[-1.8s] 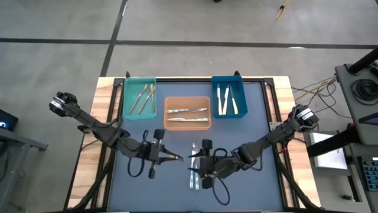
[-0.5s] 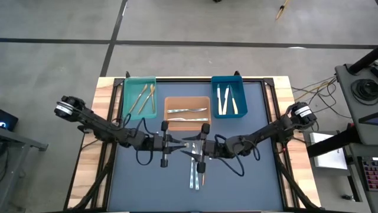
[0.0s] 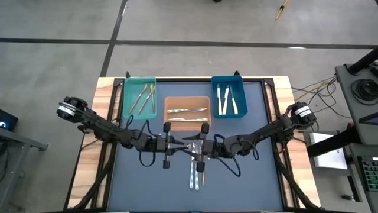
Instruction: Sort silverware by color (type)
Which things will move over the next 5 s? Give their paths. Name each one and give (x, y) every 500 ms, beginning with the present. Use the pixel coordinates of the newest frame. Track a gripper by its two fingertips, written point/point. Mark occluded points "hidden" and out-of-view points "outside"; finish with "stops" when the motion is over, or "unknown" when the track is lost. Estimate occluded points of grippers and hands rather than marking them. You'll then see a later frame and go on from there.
cream-handled knife: (190, 146) (190, 146) (189, 142) (188, 137) (186, 121) (193, 95) (208, 84) (217, 86) (221, 89) (227, 92) (231, 93)
robot's left gripper: (189, 146)/(189, 147) (189, 146)/(189, 147) (188, 142)/(188, 149) (182, 130)/(183, 139) (171, 118)/(173, 127) (165, 91)/(169, 99) (157, 73)/(162, 79) (152, 67)/(157, 74) (149, 64)/(155, 70) stops
robot's right gripper: (180, 148)/(182, 139) (181, 145)/(181, 143) (181, 145)/(181, 143) (180, 136)/(180, 133) (178, 120)/(179, 117) (185, 90)/(186, 88) (201, 77)/(203, 76) (212, 82)/(213, 81) (216, 88)/(218, 89) (225, 90)/(226, 90) (229, 89)/(231, 89)

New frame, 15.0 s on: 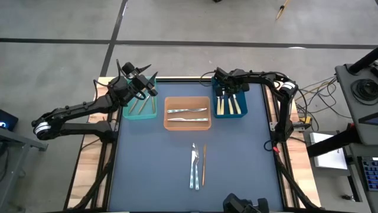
robot's left gripper: (152, 65)/(157, 71) (152, 65)/(157, 71) (152, 65)/(157, 71) (152, 65)/(157, 71) (152, 65)/(157, 71) (157, 70)/(162, 76) (167, 93)/(171, 100) (171, 108)/(173, 116) (171, 110)/(173, 118) stops
robot's right gripper: (231, 92)/(231, 92) (229, 89)/(229, 89) (227, 89)/(227, 89) (229, 88)/(230, 88) (231, 87)/(232, 87) (226, 87)/(226, 87) (215, 109)/(215, 109) (206, 132)/(207, 132) (202, 146)/(202, 146) (202, 157)/(202, 157) (203, 162)/(204, 162)

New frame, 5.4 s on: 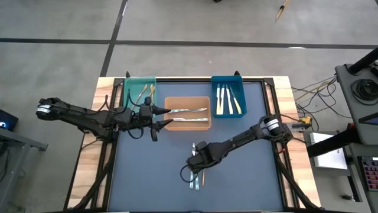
slim gold knife: (204, 165) (204, 165) (204, 165) (204, 165) (204, 165) (206, 165) (209, 165) (210, 163) (209, 156) (205, 149) (203, 148)
robot's left gripper: (171, 111)/(173, 119) (171, 112)/(173, 120) (171, 112)/(173, 120) (171, 112)/(173, 120) (171, 112)/(173, 120) (171, 112)/(173, 120) (171, 112)/(173, 120) (171, 112)/(173, 120) (171, 112)/(173, 120) (173, 130)/(170, 139) (184, 134)/(182, 143)
robot's right gripper: (205, 161)/(206, 161) (205, 160)/(206, 159) (203, 161)/(207, 159) (202, 159)/(207, 157) (202, 159)/(207, 157) (206, 159)/(211, 157) (208, 158)/(209, 158) (209, 156)/(209, 156) (206, 148)/(206, 148) (200, 145)/(200, 145) (200, 145)/(200, 145)

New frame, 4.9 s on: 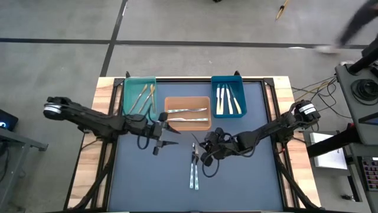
slim gold knife: (203, 148) (203, 148) (203, 148) (203, 148) (202, 147) (200, 145) (198, 141) (197, 136) (197, 136) stops
robot's left gripper: (180, 134)/(178, 143) (191, 131)/(191, 139) (195, 134)/(195, 142) (196, 138)/(196, 138) (195, 136)/(195, 136) (196, 134)/(196, 134) (194, 135)/(194, 135) (185, 139)/(185, 139) (184, 136)/(184, 136) (180, 138)/(180, 138) (181, 138)/(181, 141)
robot's right gripper: (200, 145)/(200, 145) (199, 145)/(199, 145) (199, 145)/(199, 145) (199, 144)/(199, 144) (199, 144)/(199, 142) (197, 143)/(198, 138) (198, 136)/(198, 136) (200, 134)/(200, 133) (199, 139)/(199, 138) (196, 136)/(196, 135) (196, 136)/(196, 135)

